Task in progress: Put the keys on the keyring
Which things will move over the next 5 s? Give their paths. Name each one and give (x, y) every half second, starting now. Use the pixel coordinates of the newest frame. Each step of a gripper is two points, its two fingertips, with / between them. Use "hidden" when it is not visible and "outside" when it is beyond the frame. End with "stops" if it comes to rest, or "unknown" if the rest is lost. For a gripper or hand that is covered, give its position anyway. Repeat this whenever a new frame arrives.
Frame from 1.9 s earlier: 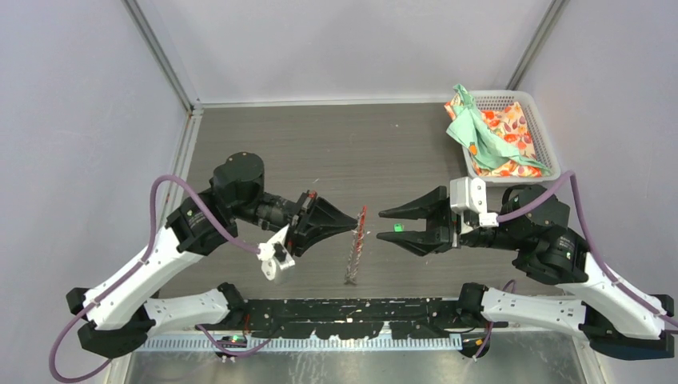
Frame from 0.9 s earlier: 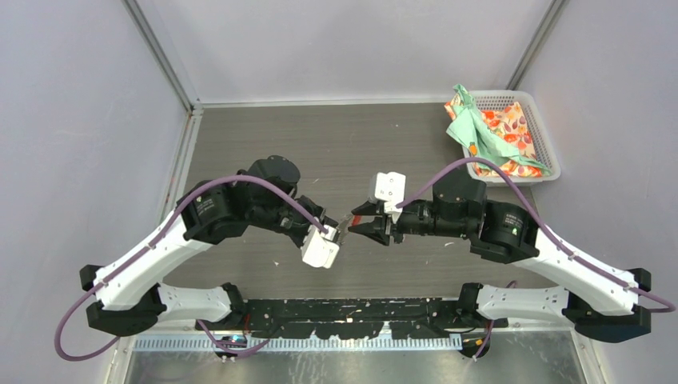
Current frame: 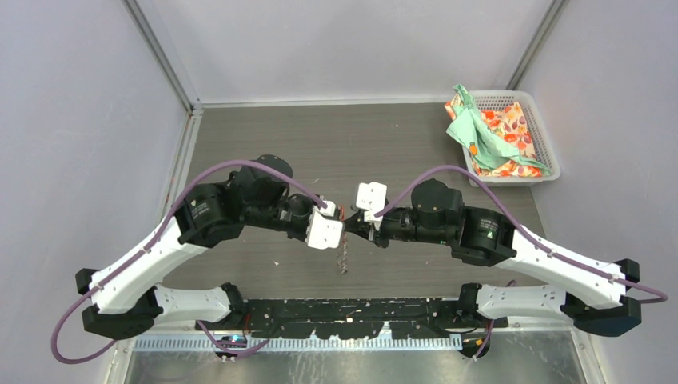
metal keyring holder with red handle: (343, 236) (346, 230) (344, 235) (338, 241) (339, 238) (336, 252) (338, 250) (341, 246) (343, 240) (343, 247) (340, 251)
robot's left gripper: (339, 224)/(339, 225) (337, 223)/(336, 234) (339, 228)/(338, 234) (336, 230)/(335, 230) (334, 234)/(334, 235) (336, 234)/(336, 234) (336, 233)/(336, 234) (333, 232)/(332, 241) (338, 232)/(337, 235) stops
robot's right gripper: (340, 223)/(340, 223) (344, 222)/(344, 222) (341, 227)/(341, 227) (337, 231)/(337, 227) (347, 238)/(347, 224) (341, 239)/(341, 233) (337, 232)/(337, 232) (342, 227)/(342, 227) (334, 226)/(334, 226) (337, 233)/(337, 233) (339, 238)/(340, 232)

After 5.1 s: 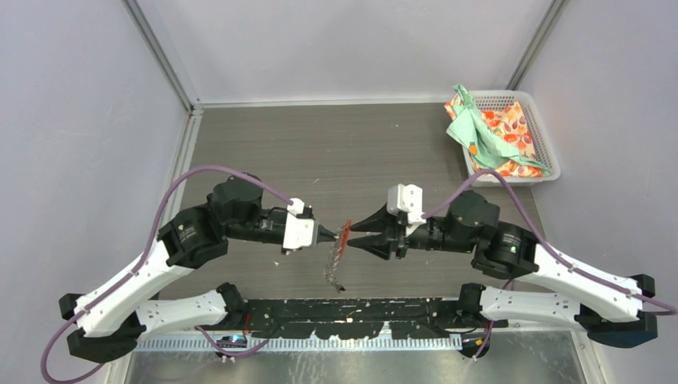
metal keyring holder with red handle: (339, 251) (334, 254) (340, 255) (338, 256) (340, 248) (343, 235) (342, 237) (345, 243) (348, 239) stops
robot's left gripper: (336, 237)/(336, 238) (333, 246)/(332, 247) (334, 249)/(334, 249) (333, 251)/(333, 251) (336, 239)/(336, 240) (339, 226)/(339, 226) stops
robot's right gripper: (348, 240)/(349, 227) (385, 213)/(394, 202) (388, 211)/(401, 202) (392, 208)/(408, 201) (367, 208)/(376, 194) (350, 231)/(352, 219) (346, 231)/(347, 226) (345, 225)/(345, 225) (348, 223)/(350, 216) (350, 229)/(351, 219) (344, 227)/(344, 227)

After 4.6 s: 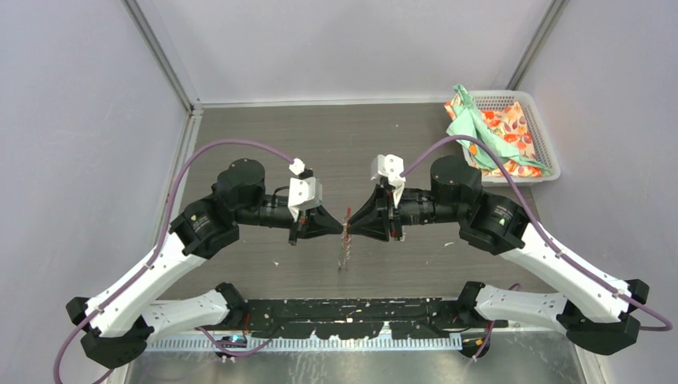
metal keyring holder with red handle: (346, 238) (348, 235) (349, 236) (348, 240) (347, 240) (348, 241) (348, 243) (342, 247) (340, 252) (337, 249) (336, 248)
robot's left gripper: (343, 228)/(343, 229) (342, 228)/(342, 228) (337, 224)/(338, 232) (341, 226)/(342, 230) (340, 227)/(340, 229) (341, 228)/(341, 229) (340, 229)/(340, 229) (332, 237)/(332, 237) (332, 241)/(332, 241) stops
robot's right gripper: (348, 228)/(348, 221) (344, 226)/(344, 226) (348, 221)/(348, 221) (341, 222)/(341, 222) (340, 225)/(340, 225) (340, 227)/(340, 227) (341, 237)/(345, 218) (387, 207)/(405, 201) (407, 235)/(421, 237) (399, 230)/(408, 233) (401, 241)/(406, 243)

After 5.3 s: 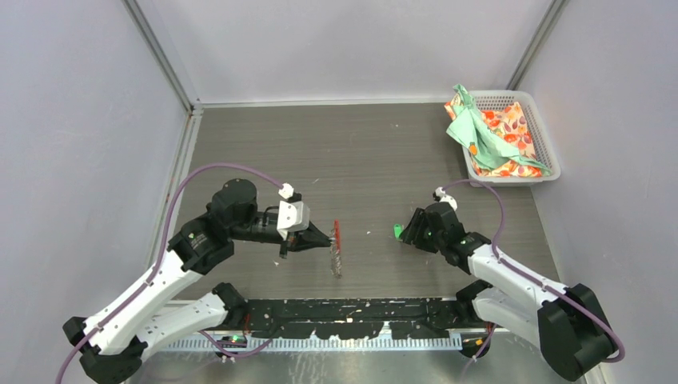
metal keyring holder with red handle: (336, 248) (331, 250) (334, 252) (338, 248) (337, 250) (333, 253) (335, 249) (335, 250) (333, 251) (336, 254) (342, 263)
key with green tag: (398, 230) (397, 231) (396, 231) (396, 229) (400, 227) (398, 234) (396, 233) (396, 233) (395, 235) (387, 235) (371, 230)
robot's left gripper: (331, 242)/(331, 242) (331, 241)/(331, 242) (331, 241)/(331, 242) (331, 241)/(331, 242) (331, 241)/(331, 242) (331, 242)/(331, 242) (331, 242)/(331, 242) (330, 242)/(330, 242) (330, 242)/(330, 242) (333, 246)/(333, 246) (338, 256)/(338, 256)
robot's right gripper: (402, 236)/(415, 240) (398, 236)/(403, 238) (400, 239)/(405, 240) (401, 239)/(402, 239) (402, 235)/(402, 235) (405, 231)/(414, 232) (394, 240)/(403, 242) (398, 242)/(405, 243) (401, 239)/(401, 239) (383, 220)/(383, 220) (375, 224)/(375, 224)

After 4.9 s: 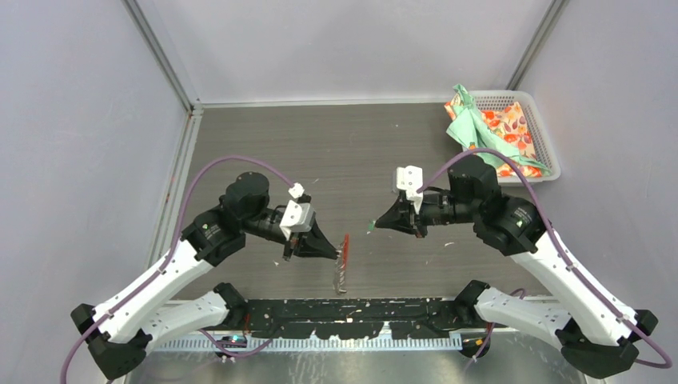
key with green tag: (372, 226) (364, 245) (355, 254) (349, 258) hidden hidden (344, 261) stops
robot's right gripper: (376, 223)/(376, 223) (362, 245)/(362, 245) (355, 256)/(355, 256) (350, 260)/(350, 260) (351, 263)/(351, 263) (349, 269)/(349, 269) (351, 263)/(351, 263) (351, 263)/(351, 263) (350, 263)/(350, 263) stops

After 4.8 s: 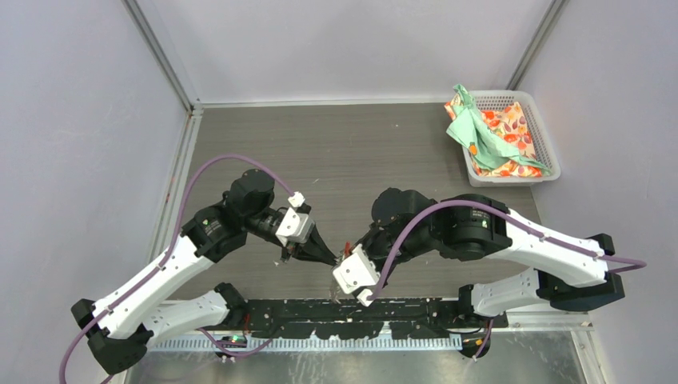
metal keyring holder with red handle: (340, 270) (339, 272) (339, 272) (339, 269) (340, 268) (339, 267) (338, 268) (336, 269) (334, 268) (339, 265) (344, 256)
key with green tag: (341, 259) hidden hidden hidden hidden (343, 261) hidden hidden hidden hidden (349, 236)
robot's right gripper: (346, 261)/(346, 261) (345, 261)/(345, 261) (341, 261)/(341, 261) (340, 258)/(340, 258) (341, 250)/(341, 250) (345, 248)/(345, 248) (342, 250)/(342, 250) (334, 252)/(334, 252) (327, 250)/(327, 250) (330, 244)/(328, 235) (330, 235)/(328, 220)

